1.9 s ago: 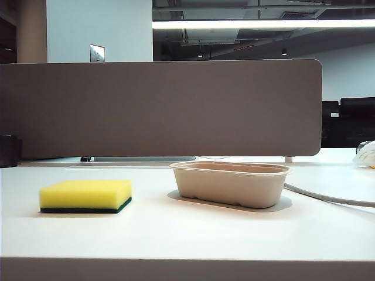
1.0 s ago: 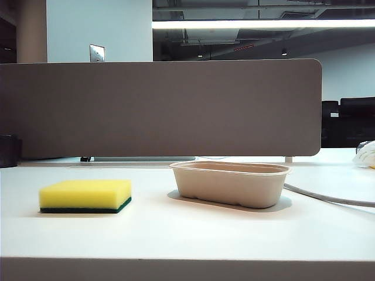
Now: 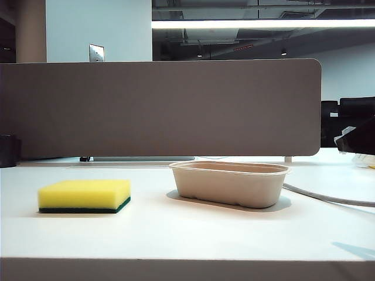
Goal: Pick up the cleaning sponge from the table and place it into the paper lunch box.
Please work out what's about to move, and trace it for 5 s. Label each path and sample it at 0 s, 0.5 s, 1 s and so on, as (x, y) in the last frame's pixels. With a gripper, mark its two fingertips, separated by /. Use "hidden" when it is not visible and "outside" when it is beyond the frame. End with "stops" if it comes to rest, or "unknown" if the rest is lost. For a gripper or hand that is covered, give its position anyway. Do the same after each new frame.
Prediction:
yellow and green sponge: (86, 196) (86, 196) (86, 196) (83, 196) (77, 197) (83, 197) (85, 198) (74, 186) (106, 122) (175, 85) (208, 118)
robot's left gripper: outside (20, 15)/(25, 9) (68, 132)/(83, 118) (95, 174)/(117, 173) (83, 190)/(110, 189) (89, 209)/(107, 209) (98, 211)/(100, 211) (82, 202)/(84, 201) (118, 122)/(120, 120) (188, 76)/(191, 75) (221, 115)/(223, 114)

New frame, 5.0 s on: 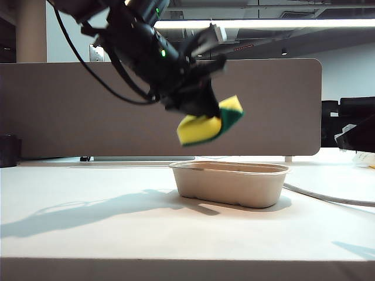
yellow and green sponge: (210, 121) (214, 133) (212, 158) (208, 179) (210, 181) hidden hidden hidden hidden hidden hidden
beige paper lunch box: (231, 183) (231, 183) (224, 183) (213, 182) (214, 182) (217, 182) stops
robot's left gripper: (220, 119)/(222, 118) (223, 129)/(226, 129) (222, 158)/(225, 158) (218, 178)/(224, 179) (210, 176)/(235, 178) (210, 162)/(245, 163) (216, 134)/(250, 129) (190, 73)/(192, 73) outside outside outside
robot's right gripper: (332, 142)/(332, 142) (332, 142)/(332, 142) (332, 142)/(332, 142) (332, 142)/(332, 142) (332, 142)/(332, 142) (332, 134)/(332, 134) (332, 134)/(332, 134) (332, 134)/(332, 134) (369, 126)/(369, 126) outside outside

